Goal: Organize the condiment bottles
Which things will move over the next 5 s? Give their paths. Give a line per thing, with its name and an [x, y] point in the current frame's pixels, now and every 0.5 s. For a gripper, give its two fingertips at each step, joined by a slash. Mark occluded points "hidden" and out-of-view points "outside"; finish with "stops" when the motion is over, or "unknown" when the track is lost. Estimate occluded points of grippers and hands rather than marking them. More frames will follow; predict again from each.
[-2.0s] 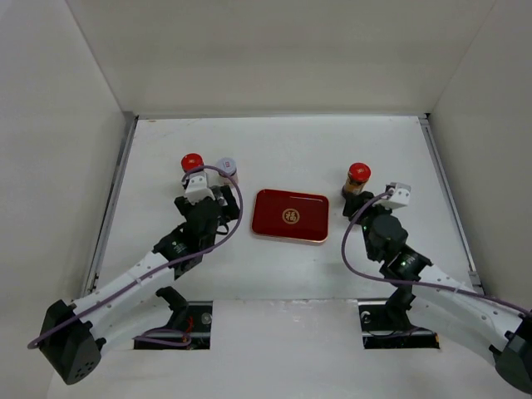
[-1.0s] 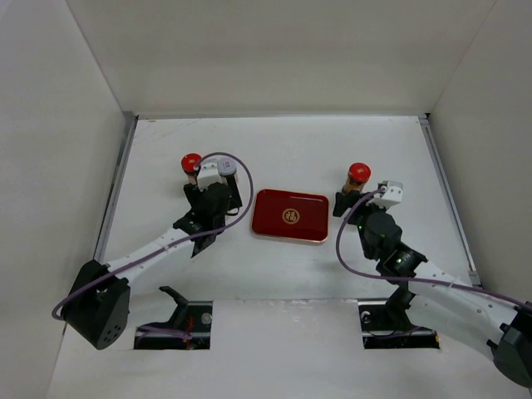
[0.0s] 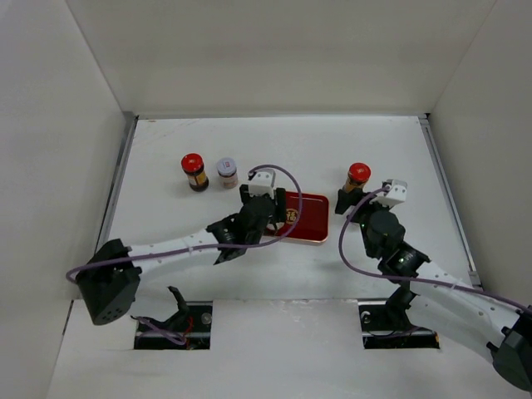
red-lidded sauce jar: [194, 172] [194, 172] [194, 172] [194, 172] [194, 172] hidden hidden hidden hidden [224, 178] [257, 171]
robot's left gripper: [263, 196]/[283, 199] [269, 196]/[289, 199] [254, 202]/[274, 204] [236, 188]/[267, 188] [205, 170]/[232, 162] [182, 160]/[207, 148] [181, 163]/[204, 151] [182, 170]/[204, 158] [182, 181]/[201, 171] [213, 180]/[235, 175] [247, 165]/[269, 163]

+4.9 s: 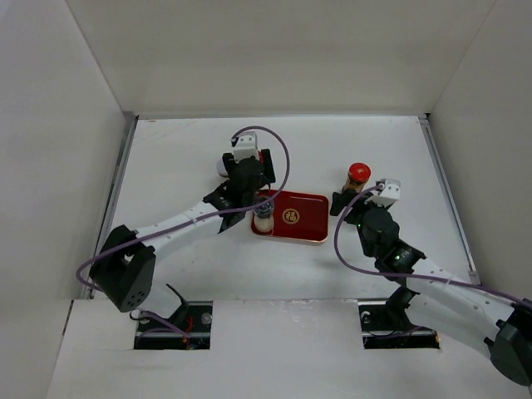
red-lidded sauce jar: [254, 169] [272, 183] [276, 186] stops
robot's left gripper: [245, 164]/[267, 163] [264, 177]/[285, 178] [272, 179]/[293, 181] [270, 178]/[291, 179] [266, 178]/[292, 179] [257, 166]/[286, 165] [210, 158]/[236, 151] [218, 168]/[234, 164] [218, 159]/[238, 155] [290, 179]/[311, 184] [296, 202]/[315, 208]
robot's right gripper: [335, 192]/[362, 197] [335, 192]/[362, 197] [335, 192]/[362, 196] [336, 191]/[363, 196] [336, 191]/[363, 196] [340, 191]/[361, 195] [333, 193]/[360, 197] [332, 193]/[360, 197] [333, 192]/[360, 196] [360, 187]/[371, 191] [363, 188]/[375, 193]

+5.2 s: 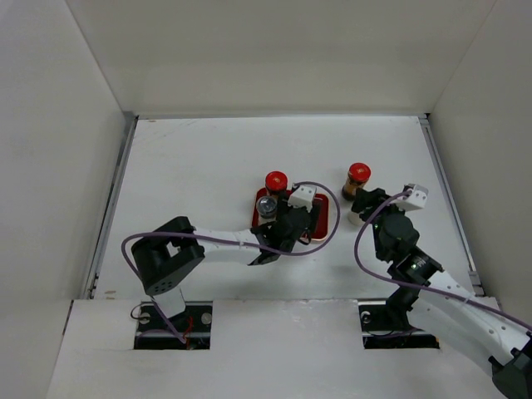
black-capped shaker bottle: [359, 209] [359, 209] [359, 209] [356, 205] [336, 195] [307, 192] [296, 196] stops
red-lidded sauce jar: [356, 181] [356, 181] [356, 181] [356, 181] [356, 181] [356, 181] [356, 181] [356, 181] [356, 181] [356, 182] [342, 188]
robot's left gripper: [294, 205]/[313, 211] [290, 203]/[316, 211] [292, 187]/[324, 196] [228, 205]/[259, 206] [204, 212]/[235, 208] [201, 213]/[231, 208] [202, 213]/[232, 207] [202, 213]/[232, 207] [200, 212]/[231, 207] [200, 212]/[230, 206] [197, 212]/[227, 205]
robot's right gripper: [359, 188]/[376, 194] [357, 190]/[384, 201] [356, 196]/[381, 206] [358, 196]/[376, 203] [332, 171]/[351, 175] [296, 184]/[315, 183] [283, 185]/[308, 185] [320, 159]/[349, 165] [345, 175]/[373, 180] [348, 174]/[369, 179] [330, 174]/[353, 176]

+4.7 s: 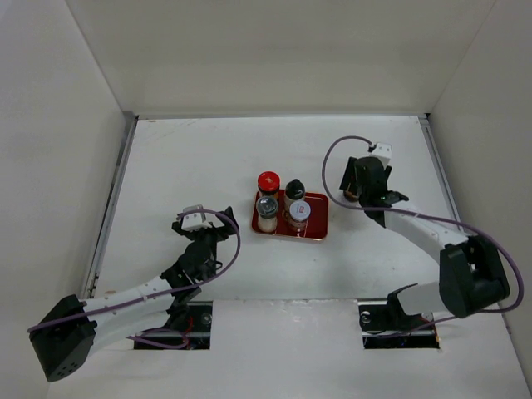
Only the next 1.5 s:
red-lidded sauce jar: [357, 183] [328, 194] hidden [318, 193]
robot's right gripper: [347, 177]/[369, 182] [312, 186]/[335, 185] [305, 188]/[329, 187] [327, 164]/[355, 170]

